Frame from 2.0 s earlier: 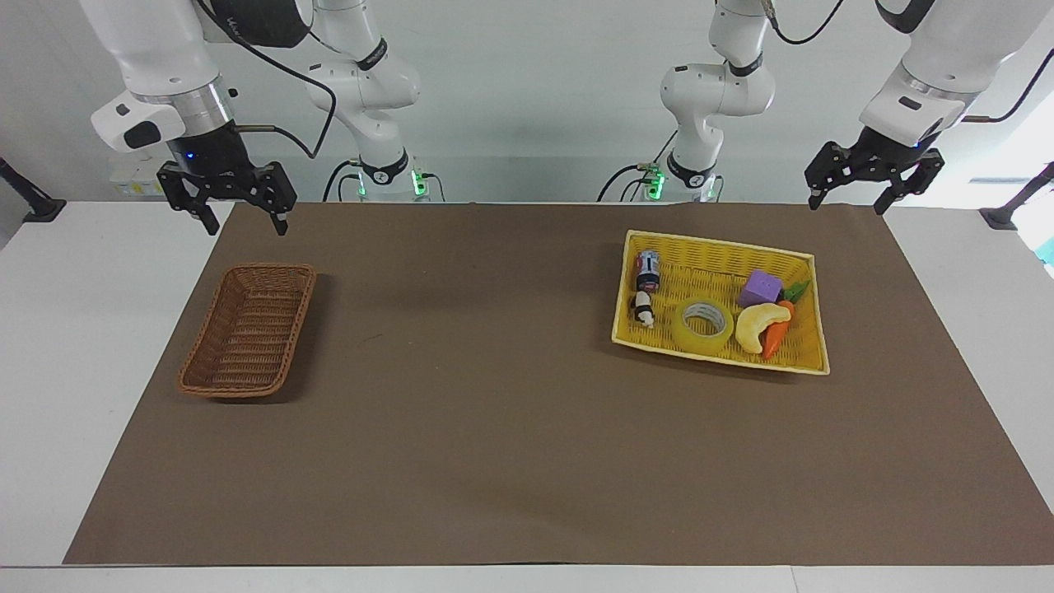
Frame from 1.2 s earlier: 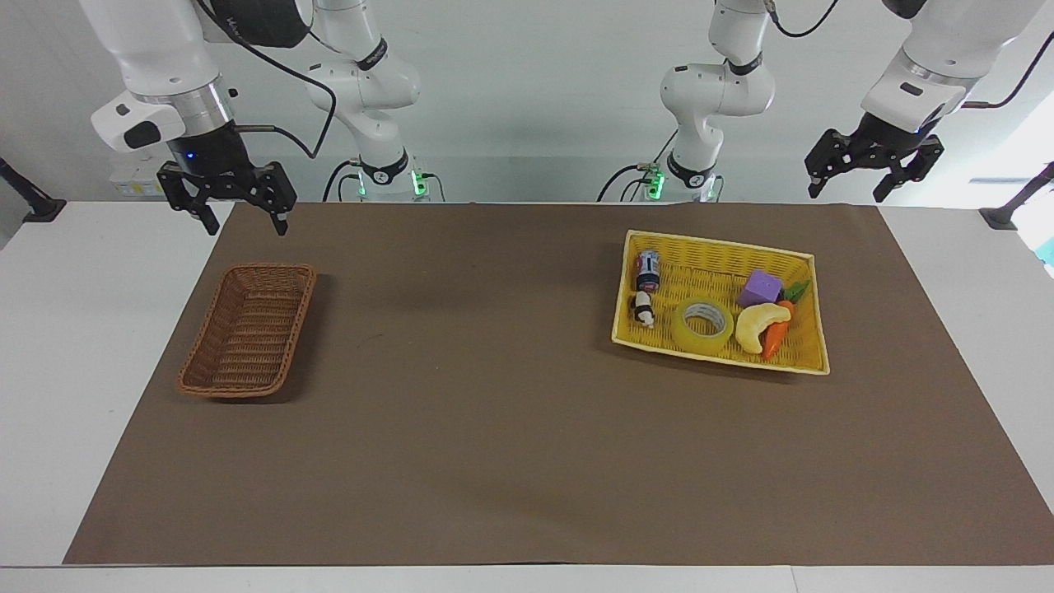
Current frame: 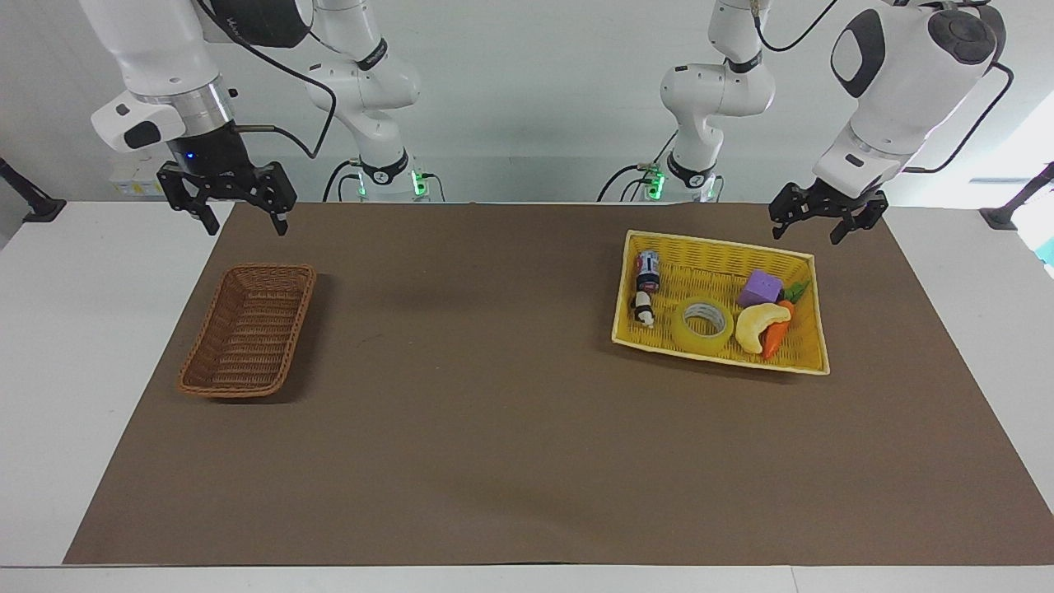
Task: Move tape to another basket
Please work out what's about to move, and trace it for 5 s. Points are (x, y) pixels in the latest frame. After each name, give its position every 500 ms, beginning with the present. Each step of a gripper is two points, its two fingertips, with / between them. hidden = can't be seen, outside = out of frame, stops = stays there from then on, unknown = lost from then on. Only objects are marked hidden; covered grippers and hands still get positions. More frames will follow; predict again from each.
yellow tape roll: (702, 326) (702, 326) (702, 326) (702, 326) (702, 326) (702, 325) (702, 309) (698, 298) (641, 290) (541, 260) (482, 234)
robot's left gripper: (779, 236)/(833, 241) (765, 256)/(816, 261) (741, 282)/(788, 284) (716, 310)/(759, 311) (704, 315)/(745, 315) (711, 321)/(726, 321) (714, 314)/(724, 314) (722, 301)/(733, 301) (638, 296)/(649, 298) (548, 265)/(559, 266) (500, 238)/(512, 239)
robot's right gripper: (217, 230)/(281, 231) (217, 230)/(281, 231) (217, 230)/(281, 231) (217, 230)/(281, 231) (217, 230)/(281, 231) (217, 230)/(281, 231) (218, 230)/(281, 230) (237, 226)/(299, 225) (279, 224)/(339, 219) (385, 222)/(436, 206) (416, 240)/(458, 211)

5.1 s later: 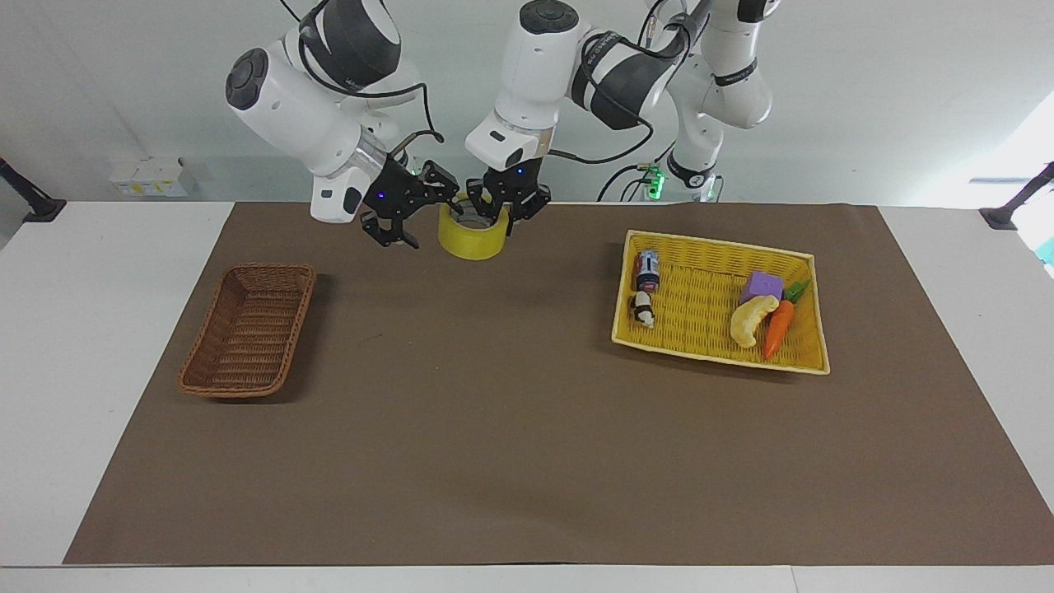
yellow tape roll: (473, 229) (471, 221) (458, 218) (438, 218) (398, 227) (329, 236) (266, 253) (256, 296) (253, 317) (251, 325) (246, 337)
robot's left gripper: (494, 234)/(506, 234) (492, 223)/(504, 223) (482, 213)/(494, 214) (460, 198)/(488, 202) (508, 200)/(557, 201) (614, 244)/(664, 244) (751, 270)/(807, 277) (836, 259)/(890, 260) (822, 219)/(875, 219) (824, 214)/(879, 214) (831, 209)/(886, 208)
robot's right gripper: (418, 242)/(459, 211) (415, 242)/(455, 209) (435, 231)/(451, 217) (432, 229)/(432, 228) (391, 238)/(391, 238) (301, 246)/(301, 246) (249, 287)/(249, 287) (251, 304)/(251, 304) (250, 327)/(250, 327) (242, 340)/(256, 335) (214, 348)/(252, 334)

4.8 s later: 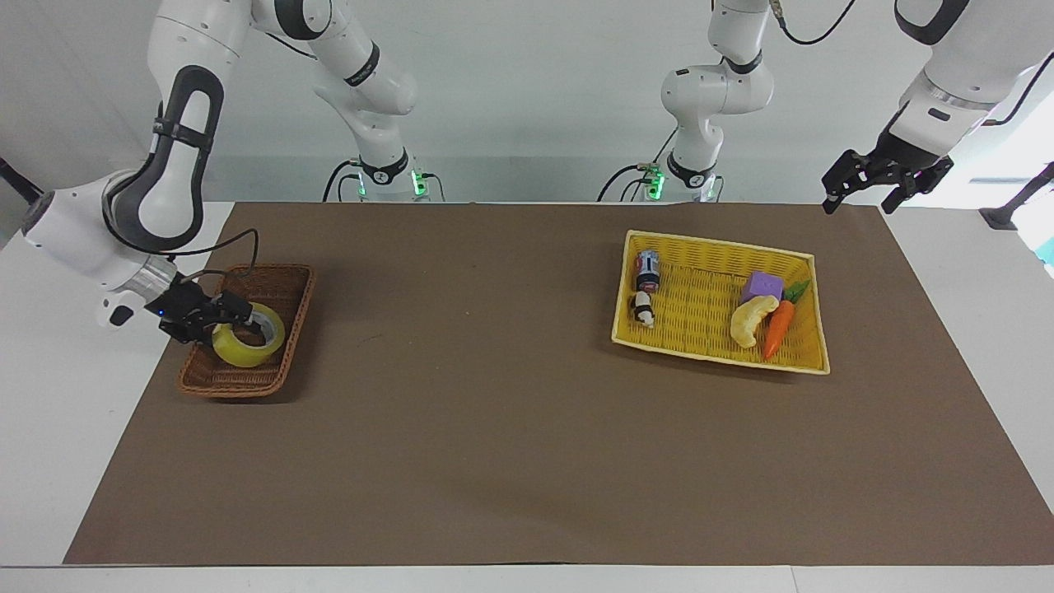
robot's right gripper: (225, 344)/(258, 332) (214, 354)/(256, 340) (222, 337)/(275, 325) (249, 299)/(305, 290) (254, 256)/(310, 254) (222, 183)/(283, 184) (239, 177)/(299, 180) (242, 181)/(302, 184) stops

